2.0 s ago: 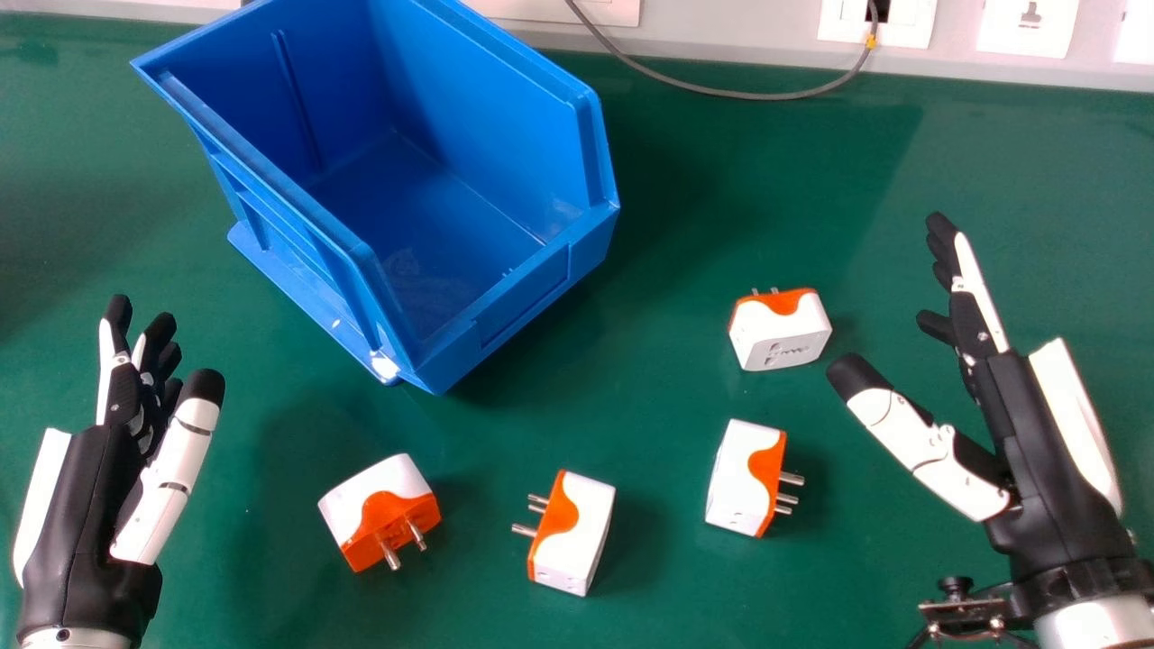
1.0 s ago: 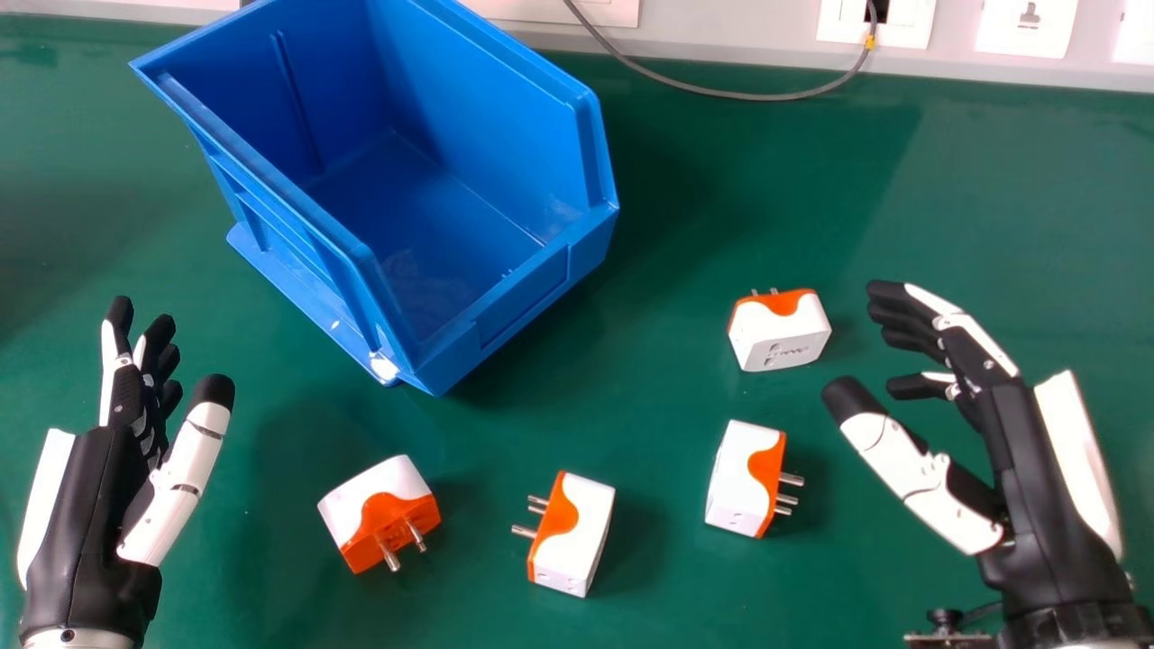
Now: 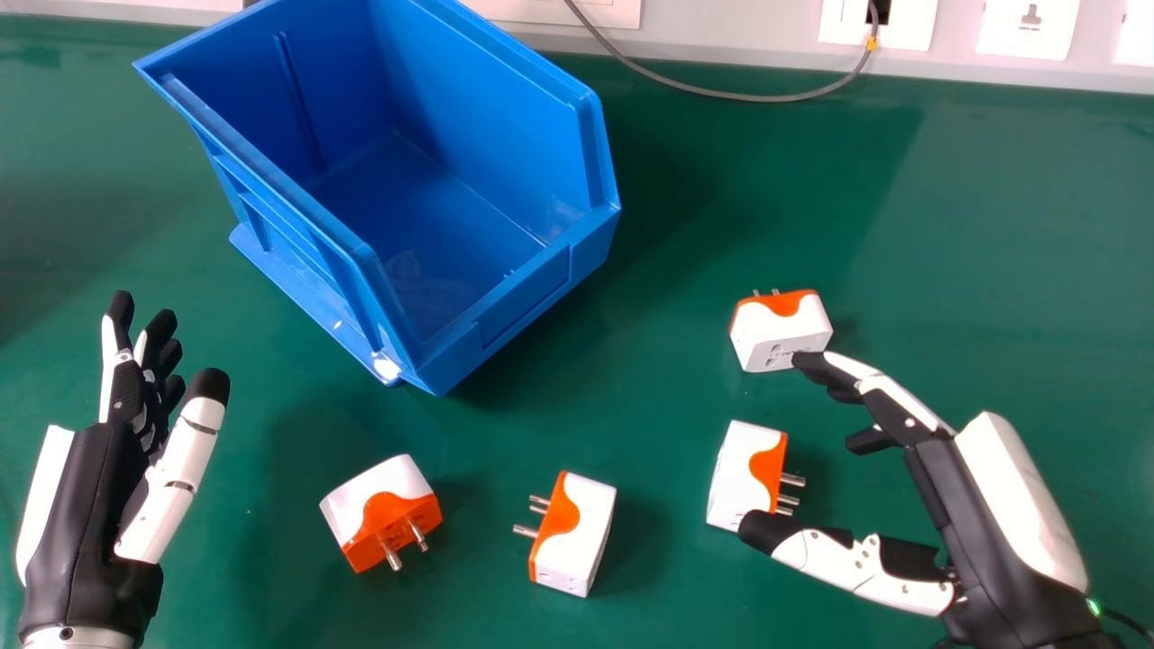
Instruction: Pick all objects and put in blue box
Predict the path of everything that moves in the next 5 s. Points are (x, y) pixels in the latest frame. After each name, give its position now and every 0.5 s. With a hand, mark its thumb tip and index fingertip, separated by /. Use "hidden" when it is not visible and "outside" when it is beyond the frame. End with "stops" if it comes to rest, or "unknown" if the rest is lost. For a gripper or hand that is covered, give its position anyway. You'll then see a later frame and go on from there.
left robot hand: (213, 377)/(123, 297) (207, 373)/(119, 296) (207, 366)/(119, 288) (206, 364)/(117, 288) (207, 363)/(118, 286) (206, 361)/(119, 284) (207, 362)/(120, 284) (207, 361)/(121, 282) (205, 356)/(119, 278) stops
right robot hand: (748, 526)/(801, 361) (712, 561)/(766, 370) (705, 552)/(756, 379) (712, 555)/(759, 395) (713, 555)/(752, 394) (716, 548)/(743, 387) (725, 547)/(735, 388) (732, 552)/(732, 392) (744, 561)/(732, 399) (751, 560)/(732, 405) (752, 555)/(731, 410)

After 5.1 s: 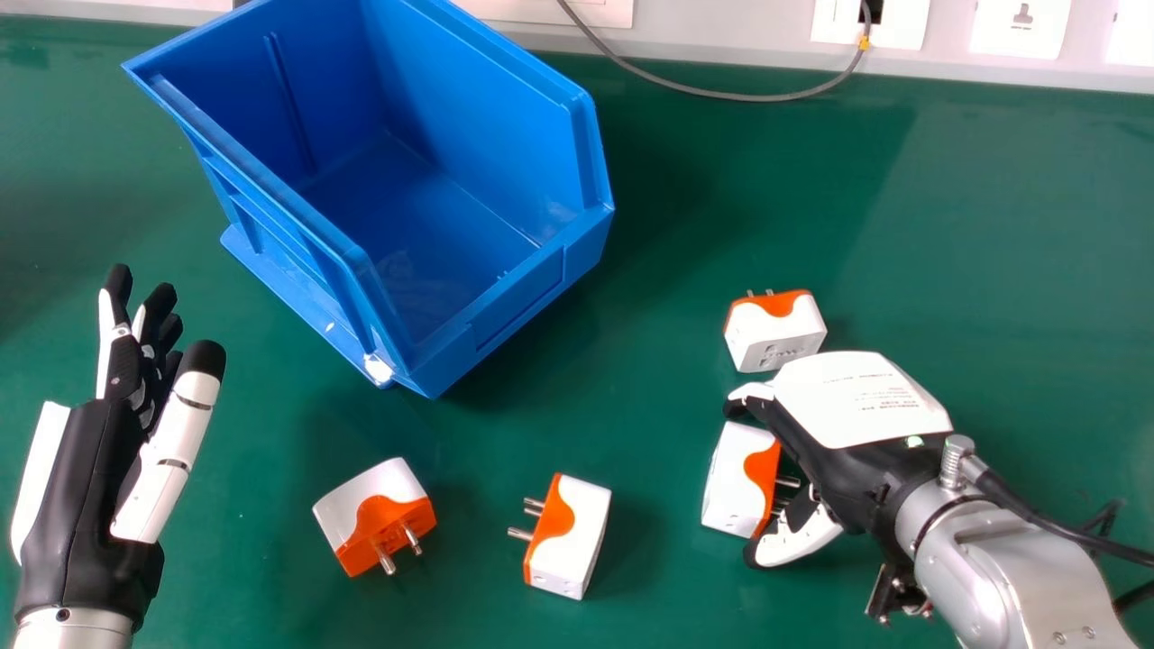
white and orange plug adapter: (748, 478) (744, 477) (740, 477) (736, 476) (731, 478) (726, 481) (702, 408) (647, 288) (528, 160) (424, 102) (388, 132)
left robot hand: (207, 348)/(121, 270) (210, 345)/(124, 267) (213, 342)/(127, 264) (216, 339)/(130, 261) (219, 337)/(131, 260) stops
right robot hand: (752, 553)/(730, 411) (744, 552)/(721, 418) (736, 550)/(712, 424) (728, 548)/(703, 431) (726, 554)/(698, 434) (724, 560)/(693, 437) (695, 490)/(670, 353) (636, 376)/(613, 228) (526, 250)/(495, 105) (439, 187)/(386, 52) (413, 211)/(349, 92)

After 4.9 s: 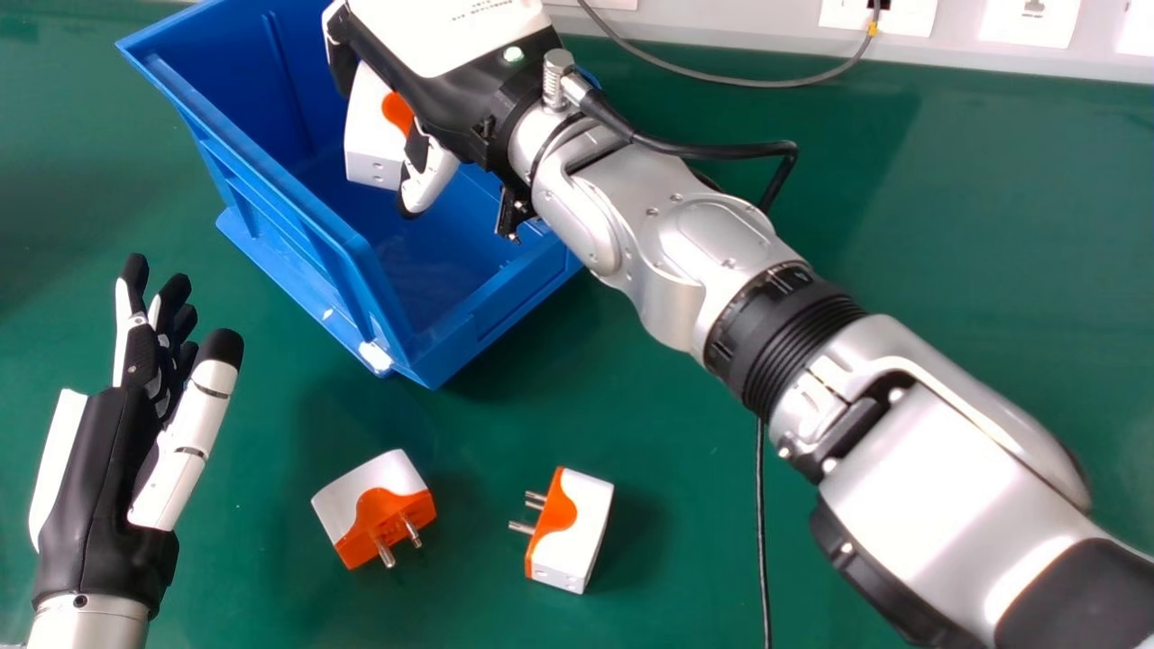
white and orange plug adapter: (384, 126) (406, 155) (411, 153) (425, 178) (445, 246) (467, 260) stops
left robot hand: (225, 337)/(135, 261) (231, 328)/(141, 249) (233, 328)/(144, 252) (238, 324)/(147, 249) (244, 324)/(151, 247) (247, 322)/(155, 247) (246, 321)/(156, 246) (241, 322)/(153, 246) (231, 324)/(144, 249) stops
right robot hand: (407, 206)/(344, 87) (433, 231)/(368, 115) (440, 229)/(373, 114) (462, 238)/(398, 123) (462, 243)/(379, 71) (449, 242)/(367, 15) (467, 263)/(415, 0) (548, 322)/(543, 18) (682, 361)/(737, 63) (755, 387)/(827, 129) (765, 400)/(802, 184)

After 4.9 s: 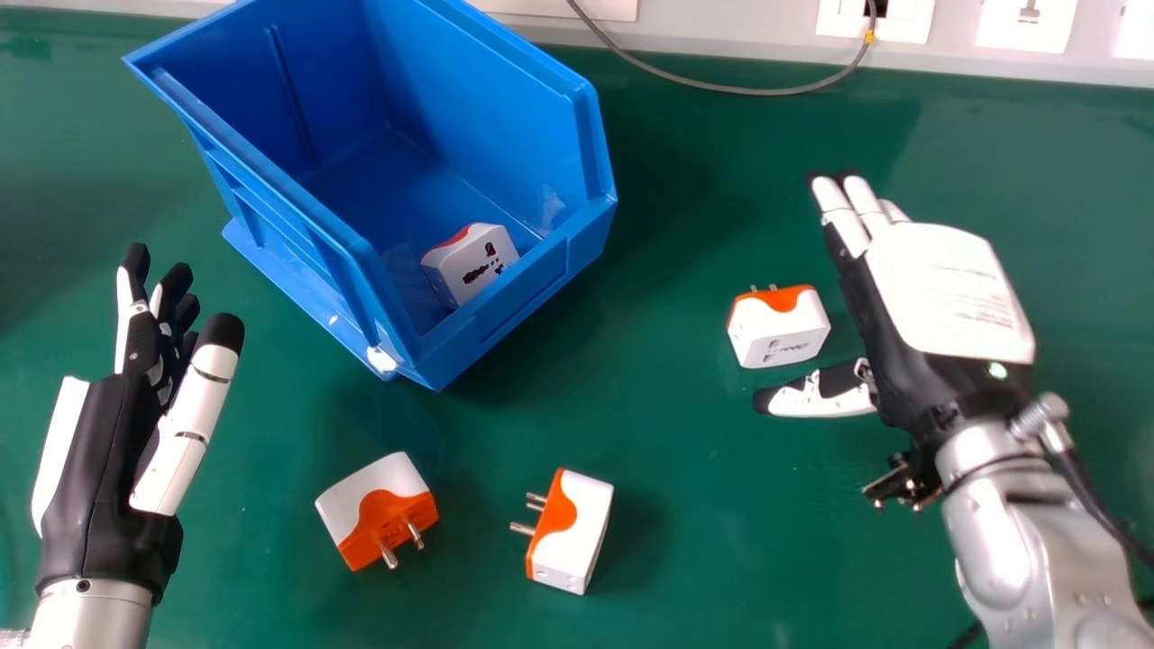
white and orange plug adapter: (779, 328) (779, 328) (779, 328) (779, 328) (779, 328) (774, 323) (770, 323) (776, 327) (781, 328) (781, 321) (761, 287)
left robot hand: (225, 321)/(137, 251) (227, 319)/(137, 247) (225, 317)/(135, 245) (225, 318)/(133, 246) (224, 319)/(130, 247) (227, 319)/(126, 245) (233, 321)/(126, 243) (232, 322)/(121, 241) (231, 323)/(117, 239) (231, 323)/(114, 238) (233, 317)/(112, 231)
right robot hand: (761, 400)/(813, 178) (783, 398)/(759, 204) (786, 397)/(716, 225) (799, 410)/(728, 246) (811, 424)/(739, 267) (806, 416)/(738, 263) (802, 411)/(741, 272) (796, 394)/(742, 281) (792, 379)/(743, 287) (792, 375)/(745, 281) (766, 343)/(730, 243)

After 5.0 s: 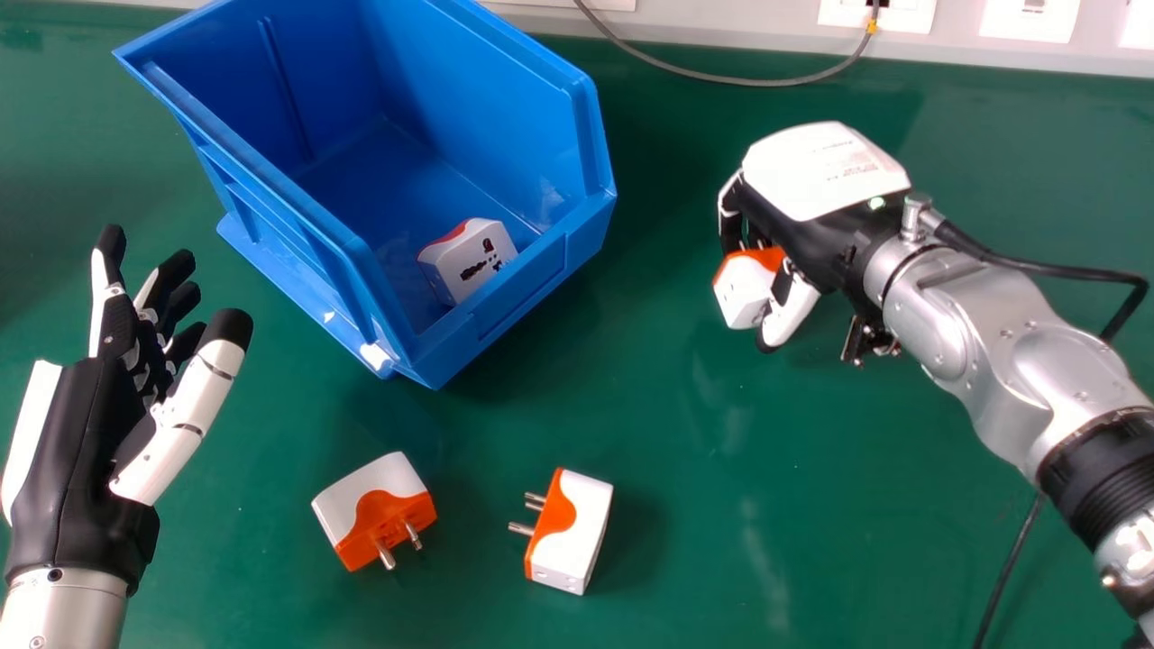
white and orange plug adapter: (761, 287) (718, 251) (615, 245) (476, 224) (446, 162) (427, 116) (427, 135) (462, 168) (460, 179) (401, 158) (377, 153)
left robot hand: (233, 317)/(112, 231) (234, 312)/(114, 227) (238, 310)/(117, 225) (242, 306)/(121, 224) (244, 304)/(123, 218) (246, 301)/(126, 216) stops
right robot hand: (766, 343)/(730, 243) (728, 314)/(689, 206) (626, 317)/(561, 200) (496, 292)/(418, 178) (473, 224)/(399, 117) (458, 173)/(389, 71) (453, 189)/(387, 86) (472, 207)/(412, 109) (475, 222)/(413, 95) (455, 231)/(378, 27) (485, 312)/(438, 52)

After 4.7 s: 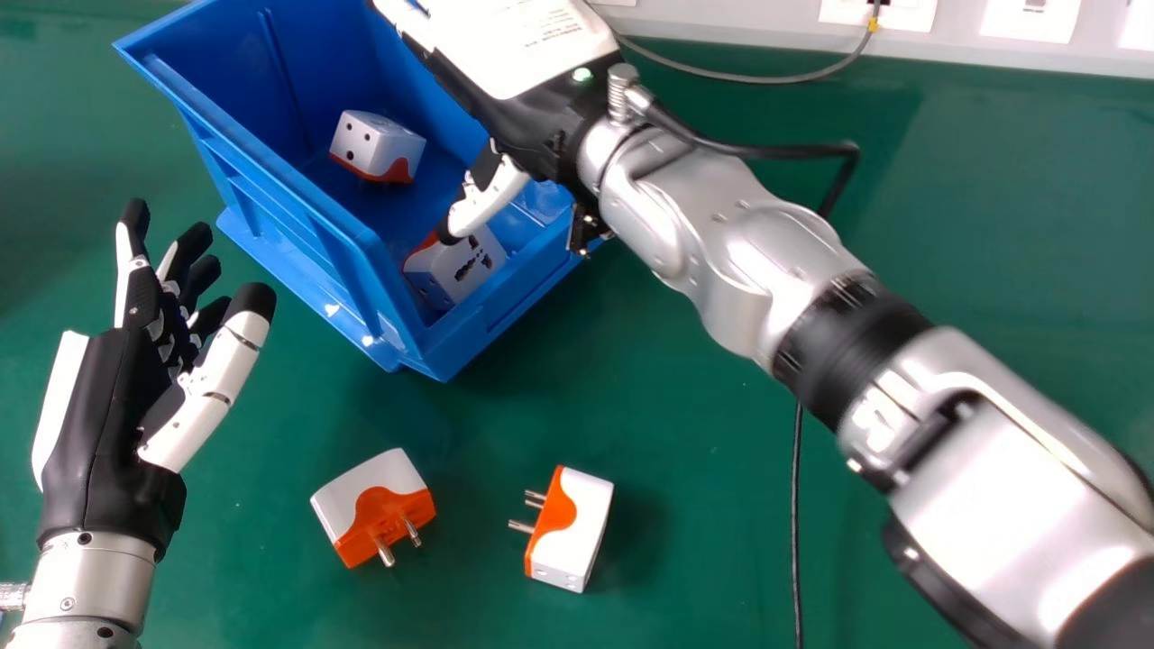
left robot hand: (258, 292)/(137, 206) (248, 297)/(133, 221) (238, 303)/(129, 237) (235, 304)/(128, 241) (235, 306)/(128, 242) (231, 308)/(124, 244) stops
right robot hand: (447, 234)/(364, 0) (511, 364)/(487, 87) (575, 494)/(611, 174) (592, 612)/(652, 308) (563, 647)/(597, 402) (543, 641)/(562, 424) (536, 629)/(550, 423) (533, 621)/(542, 422) (534, 619)/(537, 421) (535, 617)/(532, 420) (536, 617)/(525, 449)

